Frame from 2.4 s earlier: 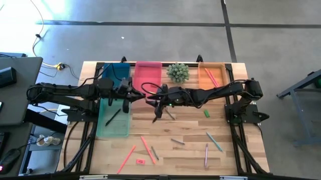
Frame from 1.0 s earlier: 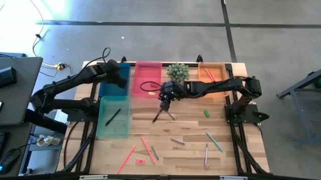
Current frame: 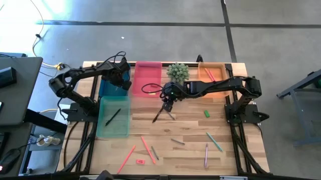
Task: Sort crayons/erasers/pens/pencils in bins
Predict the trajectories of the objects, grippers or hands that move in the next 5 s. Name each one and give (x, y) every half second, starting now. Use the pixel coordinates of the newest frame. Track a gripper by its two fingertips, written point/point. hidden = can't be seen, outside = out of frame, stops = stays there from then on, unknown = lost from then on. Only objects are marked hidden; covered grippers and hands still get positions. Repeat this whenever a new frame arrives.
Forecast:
blue-gray crayon: (118, 85) (120, 87) (121, 89) (125, 90) hidden hidden hidden hidden hidden hidden hidden
robot's left gripper: (119, 85)/(119, 85) (118, 85)/(120, 86) (120, 78)/(123, 80) (125, 79)/(127, 81) (122, 97)/(125, 99) (121, 113)/(123, 115) (126, 131)/(129, 133) (127, 140)/(131, 143) (130, 147)/(134, 149) stops
robot's right gripper: (162, 100)/(164, 96) (162, 102)/(164, 98) (163, 106)/(166, 103) (172, 114)/(175, 110) (173, 114)/(176, 110) (178, 107)/(181, 103) stops

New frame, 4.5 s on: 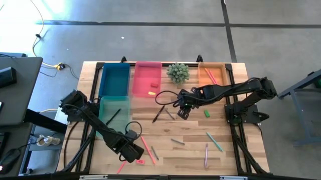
pink pencil: (126, 159) (126, 159) (126, 159) (125, 159) (125, 160) (125, 159) (132, 147) (143, 126) (152, 114) (159, 108) (164, 103)
robot's left gripper: (131, 147)/(135, 149) (132, 148)/(135, 150) (131, 147)/(134, 149) (131, 147)/(133, 148) (133, 149)/(133, 149) (134, 149)/(134, 149) (140, 136)/(141, 137) (146, 114)/(147, 115) (159, 101)/(160, 101) (166, 95)/(166, 96) (168, 92)/(168, 93)
robot's right gripper: (181, 107)/(183, 103) (181, 107)/(183, 103) (181, 107)/(183, 103) (181, 107)/(183, 103) (181, 107)/(183, 103) (181, 107)/(184, 103) (181, 116)/(182, 111) (171, 120)/(172, 114) (166, 117)/(166, 111) (162, 108)/(163, 102) (161, 102)/(162, 101)

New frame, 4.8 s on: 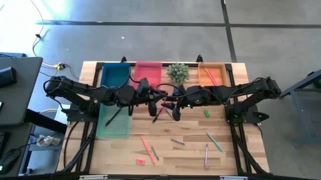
pink pencil: (163, 105) (165, 101) (166, 98) hidden hidden (212, 78) (212, 80) (212, 82) (211, 84) (210, 85) (209, 86)
robot's left gripper: (167, 92)/(167, 93) (168, 92)/(168, 92) (166, 89)/(167, 93) (159, 86)/(161, 92) (156, 79)/(159, 84) (154, 77)/(158, 81) (150, 82)/(153, 85) (147, 88)/(151, 92) (142, 94)/(145, 98) (136, 95)/(139, 99) (134, 92)/(138, 97)
robot's right gripper: (161, 104)/(162, 100) (162, 100)/(162, 99) (164, 96)/(164, 96) (175, 89)/(175, 89) (183, 82)/(183, 82) (200, 68)/(200, 68) (209, 73)/(209, 73) (212, 79)/(212, 79) (210, 81)/(213, 79) (207, 81)/(211, 80) (202, 97)/(204, 94)

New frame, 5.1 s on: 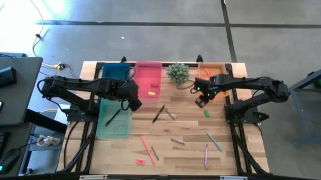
green eraser: (207, 114) (207, 114) (207, 114) hidden hidden hidden hidden hidden hidden (175, 93) (175, 93)
robot's left gripper: (134, 92)/(138, 97) (136, 91)/(140, 96) (137, 91)/(141, 95) (138, 91)/(141, 95) (138, 91)/(141, 95) (139, 90)/(142, 94) (139, 92)/(142, 96) (139, 90)/(142, 93) (143, 87)/(146, 90) (156, 85)/(159, 88) (167, 90)/(170, 91)
robot's right gripper: (203, 100)/(206, 97) (205, 106)/(208, 104) (206, 107)/(210, 105) (206, 110)/(211, 108) (206, 114)/(211, 112) (207, 117)/(211, 115) (207, 117)/(208, 116) (195, 117)/(196, 116) (181, 107)/(182, 106) (176, 97)/(177, 96) (176, 95)/(177, 94)

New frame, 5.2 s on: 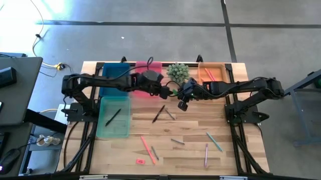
green eraser: (176, 93) (176, 93) (176, 93) (175, 92) hidden hidden hidden (150, 89) stops
robot's left gripper: (170, 92)/(173, 93) (173, 92)/(176, 93) (174, 92)/(175, 92) (175, 92)/(175, 92) (169, 88)/(170, 88) (157, 78)/(157, 78) (146, 77)/(146, 77) (143, 80)/(146, 83) (138, 81)/(140, 84) (135, 77)/(137, 81) (132, 77)/(134, 81)
robot's right gripper: (176, 95)/(177, 93) (176, 95)/(177, 93) (176, 95)/(177, 93) (176, 95)/(177, 92) (176, 95)/(178, 90) (176, 95)/(178, 90) (172, 89)/(175, 84) (162, 77)/(165, 74) (160, 88)/(163, 85) (166, 92)/(170, 88) (168, 105)/(172, 101)

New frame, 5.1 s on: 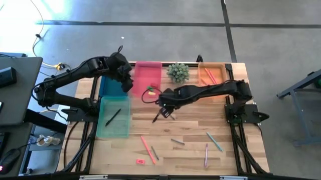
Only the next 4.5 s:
gray crayon: (170, 114) (170, 114) (170, 114) (170, 114) (170, 114) (170, 114) hidden hidden hidden (151, 93)
robot's left gripper: (131, 77)/(133, 81) (128, 78)/(130, 82) (126, 80)/(129, 84) (126, 80)/(128, 84) (126, 80)/(128, 84) (126, 80)/(128, 84) (123, 82)/(125, 86) (123, 81)/(125, 85) (134, 85)/(135, 90) (143, 88)/(142, 93)
robot's right gripper: (168, 108)/(172, 104) (168, 114)/(173, 110) (170, 118)/(174, 114) (171, 119)/(173, 116) (173, 117)/(173, 117) (174, 118)/(174, 118) (172, 116)/(172, 116) (166, 110)/(167, 110) (159, 101)/(159, 101) (153, 95)/(153, 95)

